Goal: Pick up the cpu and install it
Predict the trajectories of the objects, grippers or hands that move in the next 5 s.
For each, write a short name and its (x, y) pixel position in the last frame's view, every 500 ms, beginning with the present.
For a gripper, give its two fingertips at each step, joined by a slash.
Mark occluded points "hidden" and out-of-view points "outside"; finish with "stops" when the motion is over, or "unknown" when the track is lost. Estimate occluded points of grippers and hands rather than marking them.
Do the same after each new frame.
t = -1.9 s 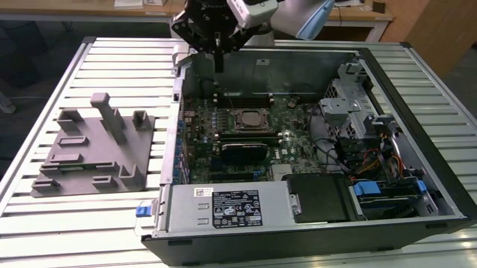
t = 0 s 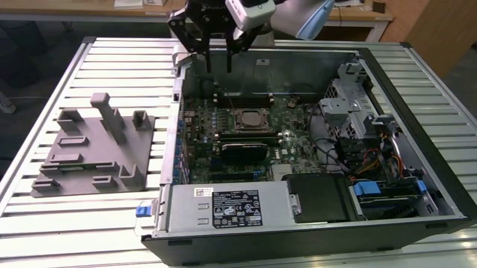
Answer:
gripper: (228, 76)/(210, 77) (224, 75)/(214, 75) (219, 76)/(219, 76) (219, 76)/(219, 76) (219, 77)/(219, 77) (219, 79)/(219, 80) (219, 81)/(219, 81) (219, 81)/(219, 81) (219, 80)/(219, 80) (218, 83)/(218, 83) (218, 86)/(218, 86)

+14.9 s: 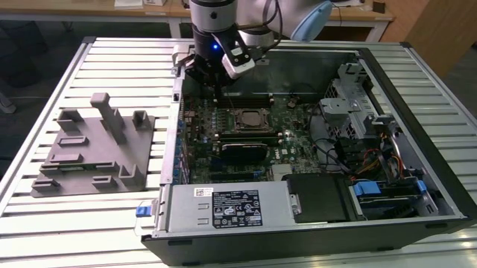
metal CPU socket lever: (230, 101) (230, 101) (230, 101) (230, 101) (230, 101) (233, 101) (240, 102) (247, 104) stops
gripper: (218, 100)/(218, 100) (218, 99)/(218, 99) (218, 97)/(218, 97) (220, 97)/(220, 97) (222, 97)/(222, 97) (227, 97)/(227, 97) (236, 97)/(236, 97) (242, 97)/(242, 97) (242, 95)/(242, 95) (244, 97)/(244, 97) (245, 98)/(245, 98)

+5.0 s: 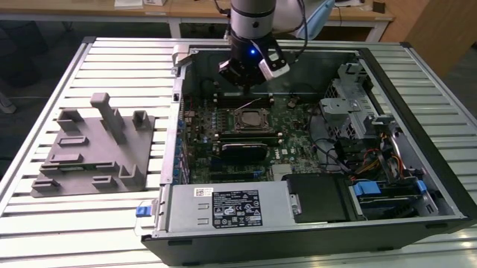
gripper: (245, 98)/(245, 98) (247, 99)/(247, 99) (249, 100)/(249, 100) (250, 101)/(250, 101) (251, 102)/(250, 102) (251, 102)/(251, 102) (252, 103)/(252, 103) (253, 104)/(253, 104) (254, 105)/(254, 105) stops

